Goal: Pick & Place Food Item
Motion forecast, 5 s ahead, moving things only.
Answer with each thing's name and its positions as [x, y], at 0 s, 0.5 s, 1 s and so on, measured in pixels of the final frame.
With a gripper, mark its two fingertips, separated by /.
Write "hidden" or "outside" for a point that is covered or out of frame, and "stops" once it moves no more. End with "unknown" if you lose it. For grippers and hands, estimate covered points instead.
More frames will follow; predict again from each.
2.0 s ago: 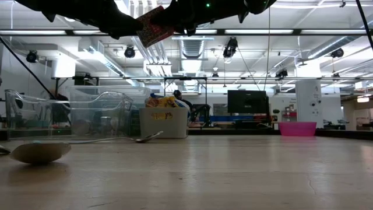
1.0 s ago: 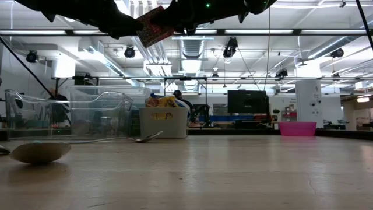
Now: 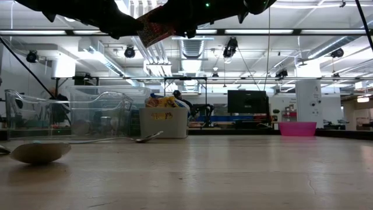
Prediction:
red food box: [154, 27] [154, 27] [154, 27] [148, 39] [136, 52] [115, 66] [99, 84] [96, 101] [98, 106] stops
robot's left gripper: [145, 31]/[143, 27] [145, 31]/[143, 27] [145, 32]/[142, 27] [143, 37]/[143, 34] [119, 46]/[127, 48] [102, 57]/[112, 60] [92, 78]/[102, 79] [92, 97]/[103, 98] [93, 97]/[107, 97] [92, 97]/[106, 98] [102, 78]/[114, 78]
robot's right gripper: [148, 20]/[156, 31] [148, 21]/[157, 32] [175, 36]/[179, 43] [215, 38]/[211, 45] stops

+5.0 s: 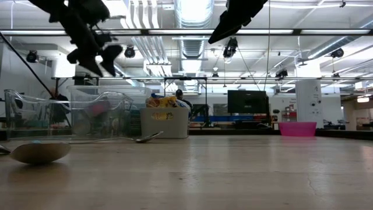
robot's left gripper: [102, 78]/[114, 78] [120, 61]/[128, 53] [118, 57]/[128, 42] [99, 84]/[116, 67] [62, 60]/[78, 28] [75, 59]/[88, 29] [80, 66]/[103, 40] [59, 78]/[92, 61] [16, 86]/[76, 79] [22, 124]/[66, 118] [19, 159]/[62, 149]

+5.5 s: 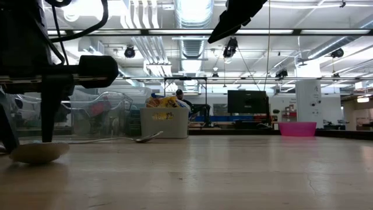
large metal spoon: [39, 152] [35, 150] [59, 128] [85, 92] [113, 69] [108, 51] [93, 69] [83, 90] [76, 112] [68, 125] [63, 131]
robot's left gripper: [26, 160]/[52, 154] [44, 156]/[45, 156] [46, 148]/[46, 148] [88, 101]/[88, 101] [125, 68]/[125, 68] [112, 48]/[112, 48] [95, 66]/[95, 66] [85, 83]/[85, 83] [79, 113]/[80, 113] [72, 126]/[72, 126] [70, 126]/[76, 124]

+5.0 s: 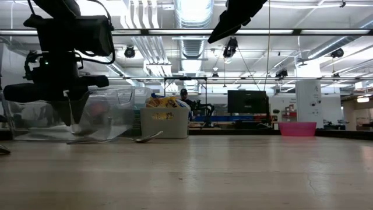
robot's left gripper: [69, 126]/[76, 124] [70, 120]/[84, 114] [94, 88]/[108, 82] [122, 65]/[129, 57] [133, 95]/[137, 93] [135, 118]/[139, 122] [145, 117]/[152, 121] [159, 102]/[166, 107] [154, 120]/[160, 127] [150, 130]/[156, 136] [155, 129]/[162, 133]

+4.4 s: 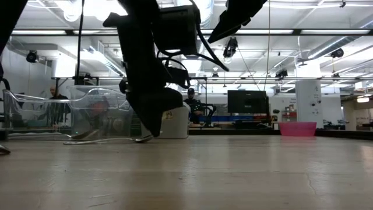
large metal spoon: [57, 135] [57, 135] [57, 135] [58, 130] [58, 115] [56, 133] [55, 137] [55, 137] [63, 136] [68, 136] [68, 135]
clear plastic bin: [68, 116] [68, 116] [68, 116] [72, 113] [70, 97] [65, 112] [64, 116] [64, 116] [64, 115] [67, 117] [69, 117]
robot's left gripper: [150, 128]/[156, 134] [152, 136]/[158, 140] [155, 115]/[161, 122] [154, 129]/[160, 136] [156, 134]/[163, 140] [157, 110]/[162, 113] [143, 84]/[144, 80] [99, 120]/[103, 120] [84, 129]/[88, 132] [75, 120]/[77, 122] [70, 122]/[71, 125]

